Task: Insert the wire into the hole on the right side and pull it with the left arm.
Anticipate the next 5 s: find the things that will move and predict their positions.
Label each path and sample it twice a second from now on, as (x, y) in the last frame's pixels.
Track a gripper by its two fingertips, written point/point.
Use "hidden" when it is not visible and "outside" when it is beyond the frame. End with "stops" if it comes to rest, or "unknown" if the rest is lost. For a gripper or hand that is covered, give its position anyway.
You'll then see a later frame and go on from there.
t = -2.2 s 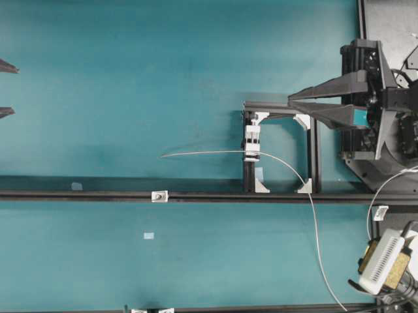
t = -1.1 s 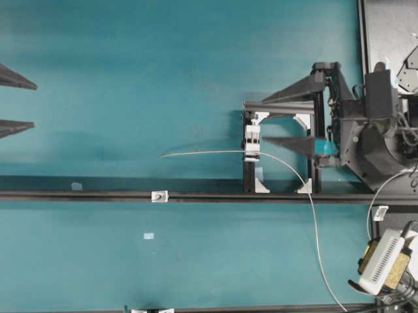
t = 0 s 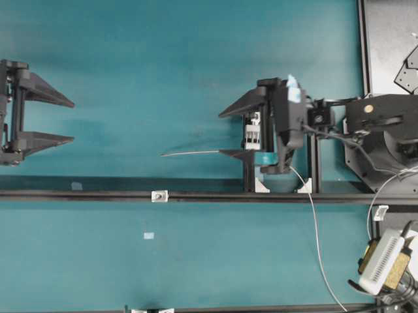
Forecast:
thin white wire: (293, 171) (293, 171) (293, 171) (293, 171) (293, 171) (293, 171) (293, 171) (293, 170) (293, 170) (289, 172) (283, 178)
robot's left gripper: (74, 100)/(73, 146) (83, 105)/(82, 149) (87, 106)/(86, 150) (87, 106)/(86, 149) (87, 106)/(86, 149) (87, 106)/(86, 149) (87, 106)/(86, 149) (87, 106)/(86, 149) (87, 106)/(86, 149) (92, 105)/(91, 148) (98, 105)/(97, 149)
robot's right gripper: (224, 156)/(226, 112) (208, 163)/(210, 120) (198, 162)/(201, 122) (186, 163)/(189, 123) (186, 160)/(189, 120) (187, 160)/(190, 120) (187, 152)/(190, 126) (189, 139)/(189, 139) (188, 137)/(188, 137) (195, 130)/(195, 130) (200, 126)/(200, 126)

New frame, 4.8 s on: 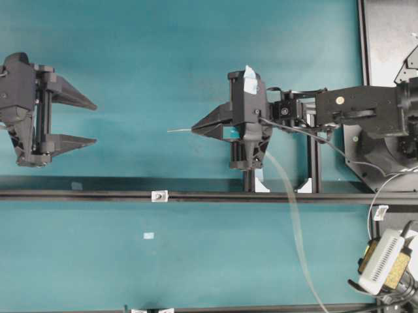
thin white wire: (283, 176) (282, 180) (286, 185) (288, 196) (288, 209) (283, 217) (281, 216) (279, 216) (277, 217) (276, 218) (271, 217)
robot's left gripper: (96, 104)/(95, 148) (100, 111)/(98, 156) (113, 128)/(109, 172) (122, 147)/(115, 191) (137, 163)/(129, 205) (138, 167)/(130, 209) (143, 170)/(135, 211) (144, 171)/(136, 213) (145, 177)/(136, 219) stops
robot's right gripper: (199, 127)/(199, 127) (206, 129)/(206, 128) (214, 149)/(214, 149) (212, 169)/(212, 169) (216, 188)/(216, 188) (206, 194)/(206, 194) (204, 192)/(204, 192) (203, 193)/(203, 193) (202, 193)/(202, 193) (200, 195)/(200, 195) (196, 196)/(196, 196)

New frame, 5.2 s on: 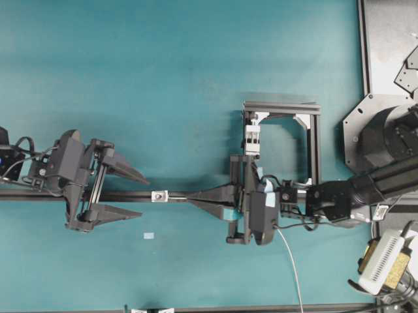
thin white wire: (269, 217) (256, 222) (250, 225) (246, 226) (246, 226) (246, 226) (246, 227) (246, 227) (240, 226) (217, 220) (201, 210)
robot's left gripper: (148, 178)/(139, 220) (148, 178)/(139, 220) (148, 178)/(139, 220) (151, 179)/(142, 221) (151, 196)/(149, 208) (148, 201)/(148, 201) (148, 201)/(148, 201) (147, 201)/(147, 201) (143, 199)/(143, 199) (113, 198)/(113, 198) (82, 197)/(82, 197)
robot's right gripper: (193, 196)/(193, 196) (183, 190)/(183, 190) (177, 191)/(177, 191) (174, 191)/(174, 191) (174, 191)/(174, 191) (174, 191)/(174, 191) (174, 192)/(174, 192) (171, 215)/(175, 175) (172, 218)/(175, 177) stops

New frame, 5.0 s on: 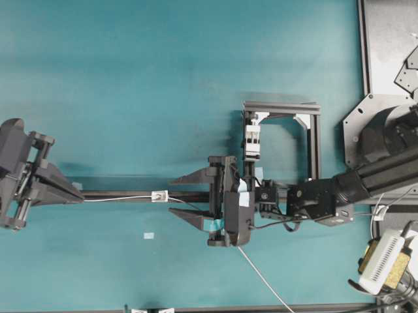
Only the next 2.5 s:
robot's left gripper: (81, 198)/(81, 198) (71, 197)/(71, 197) (70, 191)/(68, 197) (74, 174)/(65, 210) (78, 159)/(71, 195) (80, 147)/(75, 183)
robot's right gripper: (173, 219)/(176, 178) (172, 220)/(175, 179) (171, 220)/(174, 179) (171, 220)/(174, 179) (175, 219)/(178, 177) (181, 207)/(185, 164)

